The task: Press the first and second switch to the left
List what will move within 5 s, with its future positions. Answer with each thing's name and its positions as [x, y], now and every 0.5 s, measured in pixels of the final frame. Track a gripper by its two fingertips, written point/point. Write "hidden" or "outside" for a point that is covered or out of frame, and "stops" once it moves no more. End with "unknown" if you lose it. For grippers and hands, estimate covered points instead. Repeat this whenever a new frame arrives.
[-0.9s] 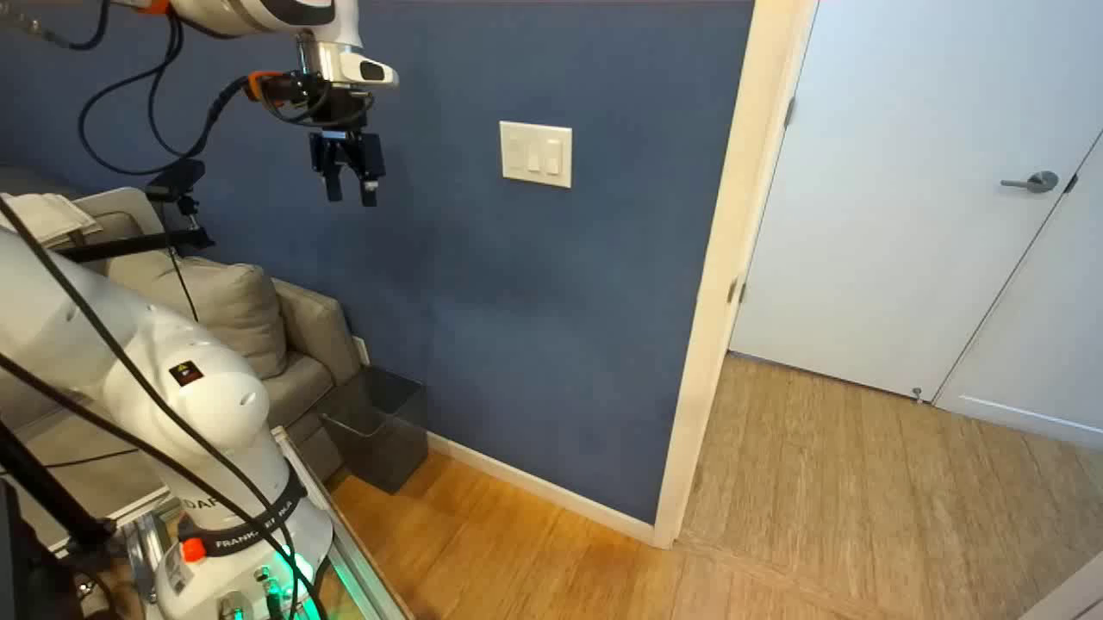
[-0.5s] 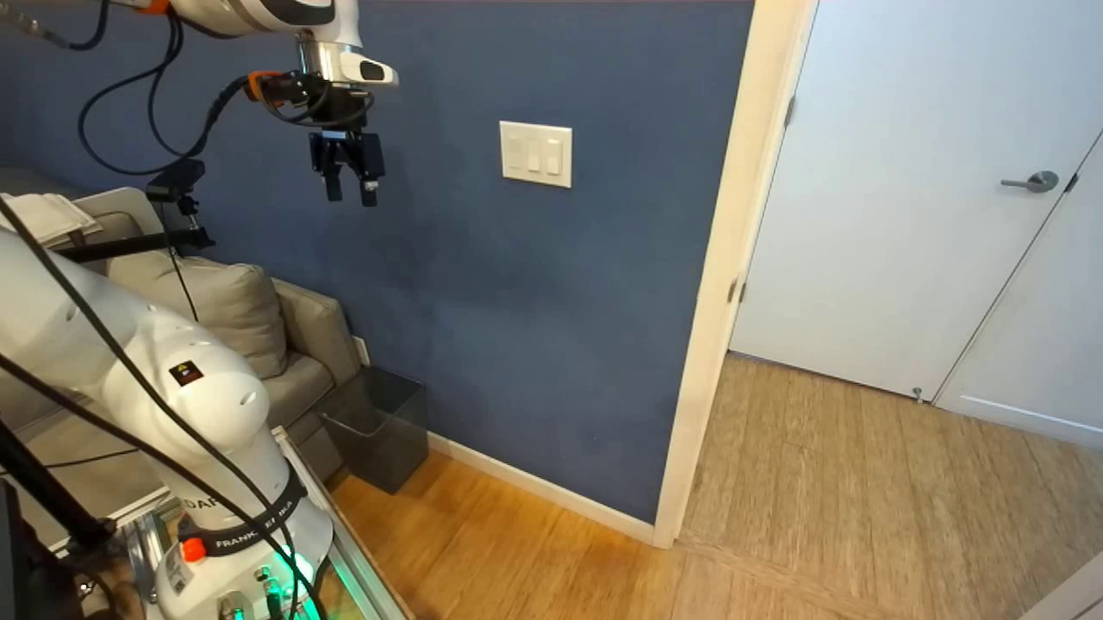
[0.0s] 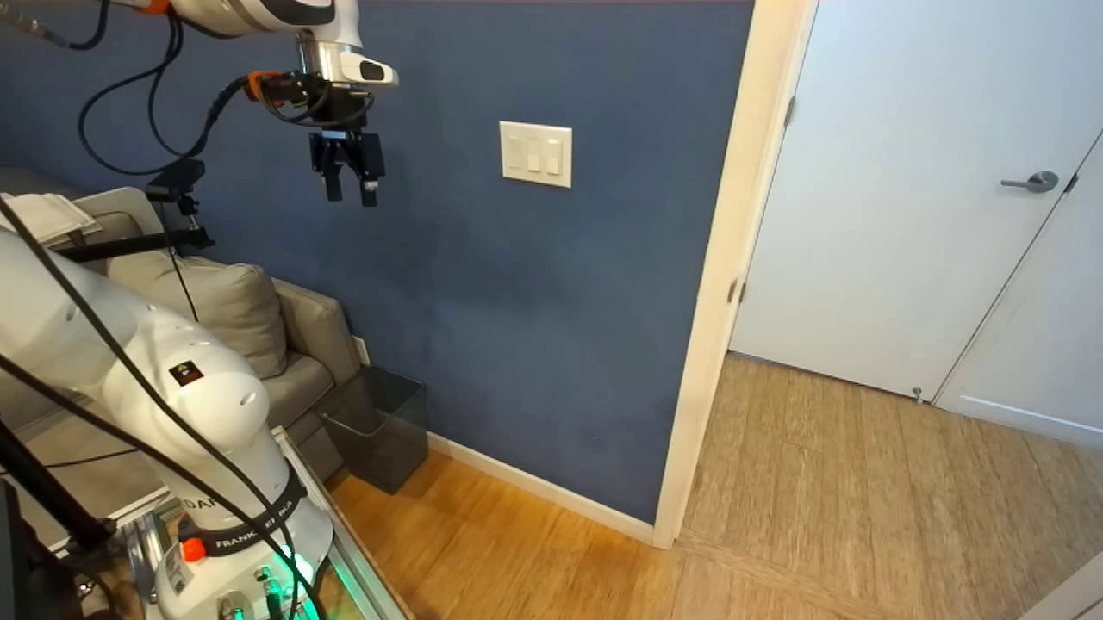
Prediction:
gripper: [370, 204]/[339, 200] [371, 204]/[339, 199] [436, 182]/[401, 181] [481, 177]/[455, 175] [489, 161]/[483, 160] [498, 145]/[498, 145] [507, 142]/[506, 142] [510, 146]/[510, 146] [511, 144]/[511, 144] [512, 144]/[511, 143] [510, 160]/[509, 160]

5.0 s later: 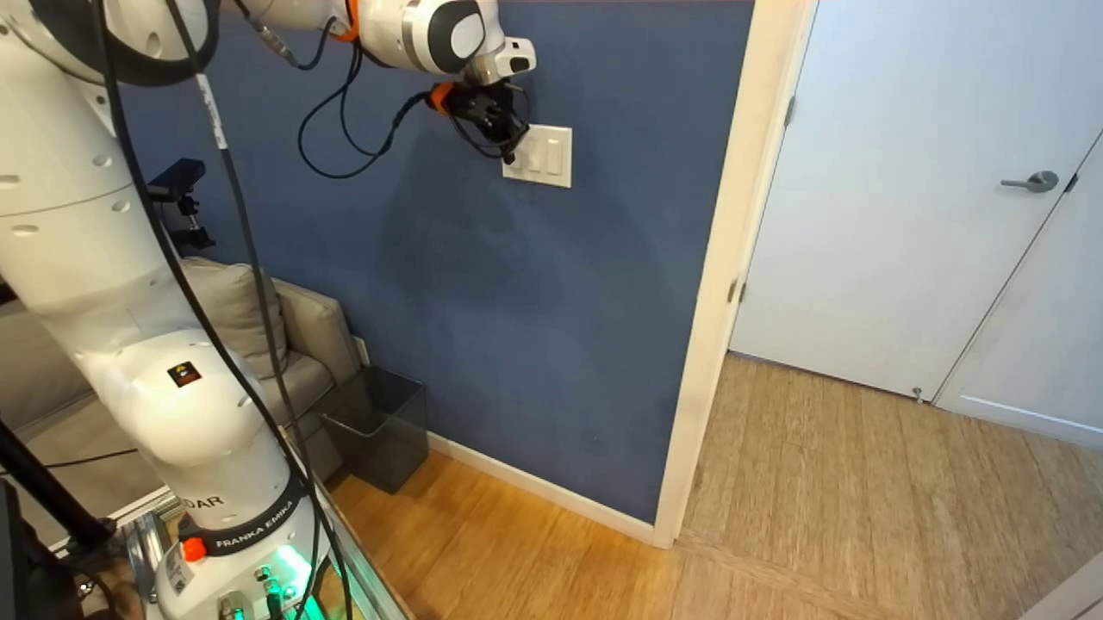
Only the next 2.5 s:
gripper: [510, 160]/[509, 160] [526, 169]/[526, 169] [532, 167]/[532, 167] [528, 170]/[528, 170] [487, 168]/[487, 168] [445, 132]/[428, 131]

